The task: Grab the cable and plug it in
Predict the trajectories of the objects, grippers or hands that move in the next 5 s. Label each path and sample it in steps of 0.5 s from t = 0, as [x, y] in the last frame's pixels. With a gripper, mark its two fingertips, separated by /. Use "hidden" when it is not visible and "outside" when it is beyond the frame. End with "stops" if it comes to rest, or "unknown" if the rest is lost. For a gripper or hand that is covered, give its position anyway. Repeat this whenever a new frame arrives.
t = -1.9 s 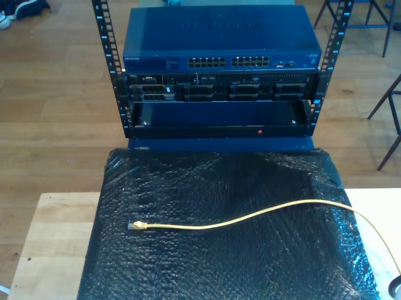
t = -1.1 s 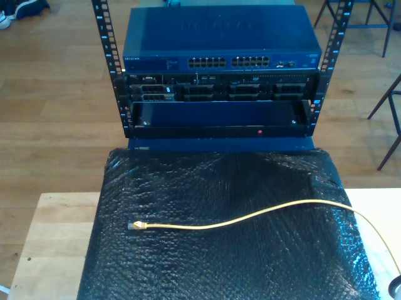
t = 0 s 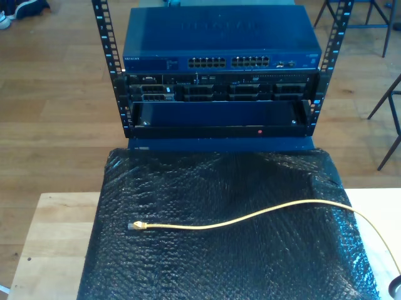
robot's left gripper: outside outside outside outside outside outside outside outside outside outside [1, 299]/outside
robot's right gripper: outside outside outside outside outside outside outside outside [385, 190]/[378, 148] [332, 182]/[327, 141] [295, 180]/[292, 141]

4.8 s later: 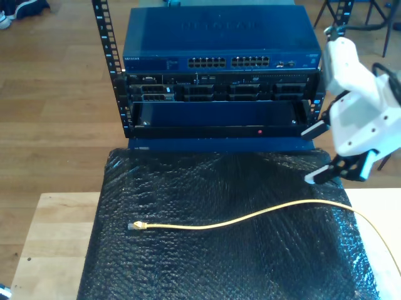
robot's left gripper: outside [1, 298]/outside [4, 299]/outside [9, 294]/outside [11, 291]/outside [14, 287]/outside stops
robot's right gripper: [317, 179]/[314, 139] [271, 185]/[268, 146] [234, 196]/[230, 159] [205, 203]/[202, 168] [195, 205]/[194, 171] [175, 209]/[177, 175] [161, 220]/[165, 186] [154, 235]/[157, 200] [152, 237]/[154, 203] [151, 237]/[153, 207] [151, 234]/[152, 211]

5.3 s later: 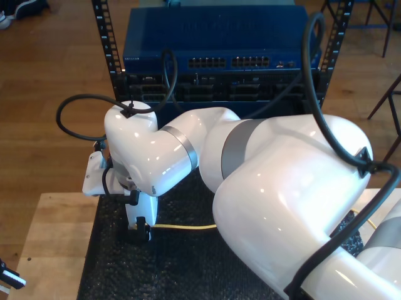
yellow ethernet cable: [271, 209] [271, 209] [271, 209] [271, 209] [271, 209] [271, 209] [271, 209] [272, 209] [273, 207] [281, 200] [293, 200]
robot's left gripper: [17, 287]/outside [17, 287]/outside [17, 288]/outside [17, 288]/outside [17, 288]/outside [17, 288]/outside [17, 287]/outside [17, 287]/outside [17, 288]/outside [19, 284]/outside [23, 264]/outside
robot's right gripper: [151, 233]/[152, 213] [149, 230]/[150, 213] [150, 231]/[151, 216] [149, 229]/[150, 219] [149, 230]/[149, 221] [148, 229]/[149, 219] [148, 227]/[149, 217] [149, 226]/[149, 219] [150, 226]/[150, 221] [166, 201]/[167, 197] [196, 193]/[197, 189]

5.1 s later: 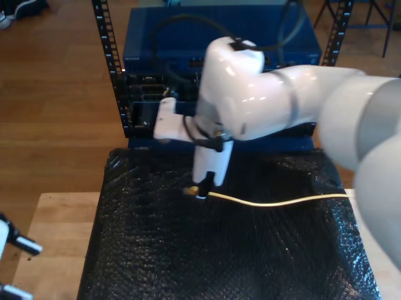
yellow ethernet cable: [296, 201] [305, 202] [310, 204] [312, 201] [313, 198] [317, 197] [320, 196] [321, 196] [320, 196] [318, 198] [316, 199]
robot's left gripper: [32, 254]/[21, 298] [82, 227]/[72, 265] [139, 199]/[131, 236] [173, 195]/[167, 231] [190, 164]/[188, 197] [202, 148]/[203, 182] [213, 139]/[212, 174] [221, 130]/[220, 167] [223, 132]/[222, 168] [225, 137]/[223, 174] [225, 138]/[223, 173]
robot's right gripper: [206, 192]/[206, 188] [228, 185]/[229, 180] [240, 183]/[241, 178] [252, 174]/[252, 169] [254, 168]/[254, 163] [258, 160]/[259, 155] [265, 153]/[265, 148] [264, 153]/[264, 147] [263, 155]/[263, 150] [258, 159]/[258, 154] [249, 165]/[249, 160]

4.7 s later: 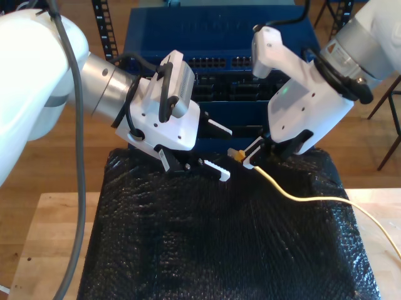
robot's left gripper: [225, 137]/[223, 174] [225, 140]/[223, 173] [225, 149]/[224, 173] [225, 150]/[224, 172] [224, 151]/[223, 170] [225, 152]/[225, 167] [225, 155]/[225, 168] [227, 150]/[227, 163] [227, 152]/[227, 164] [228, 154]/[227, 162] [229, 158]/[228, 163]

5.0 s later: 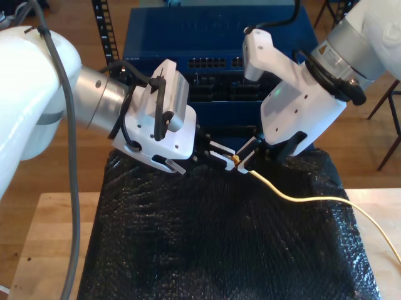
yellow ethernet cable: [315, 199] [316, 201] [316, 203] [316, 204] [315, 203] [315, 202] [313, 201] [311, 200] [311, 194] [309, 188] [308, 185]
robot's left gripper: [229, 158]/[228, 163] [229, 160]/[229, 165] [231, 159]/[231, 163] [226, 157]/[226, 161] [227, 154]/[227, 156] [220, 141]/[219, 143] [212, 141]/[210, 142] [212, 142]/[209, 143] [202, 131]/[199, 131] [197, 123]/[194, 123] [196, 122]/[192, 122]
robot's right gripper: [247, 165]/[247, 159] [258, 164]/[252, 128] [258, 149]/[252, 108] [270, 132]/[265, 86] [286, 120]/[280, 62] [291, 122]/[287, 58] [289, 134]/[278, 65] [265, 152]/[250, 82] [253, 152]/[239, 83] [236, 141]/[227, 74] [225, 141]/[216, 77]

